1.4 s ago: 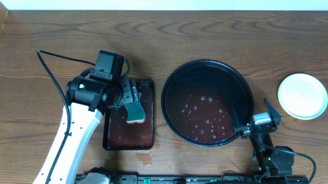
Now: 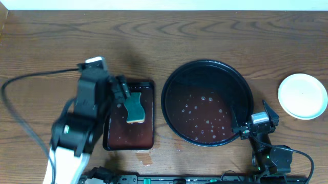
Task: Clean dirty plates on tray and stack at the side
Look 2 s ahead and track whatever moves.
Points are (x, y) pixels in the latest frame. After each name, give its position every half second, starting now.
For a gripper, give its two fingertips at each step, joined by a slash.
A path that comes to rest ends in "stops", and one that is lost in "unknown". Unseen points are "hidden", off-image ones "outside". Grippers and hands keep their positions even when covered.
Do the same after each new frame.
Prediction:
robot's left gripper: (104, 74)/(128, 70) (79, 89)/(102, 83) (82, 99)/(103, 95) (88, 103)/(108, 98) (89, 103)/(109, 98)

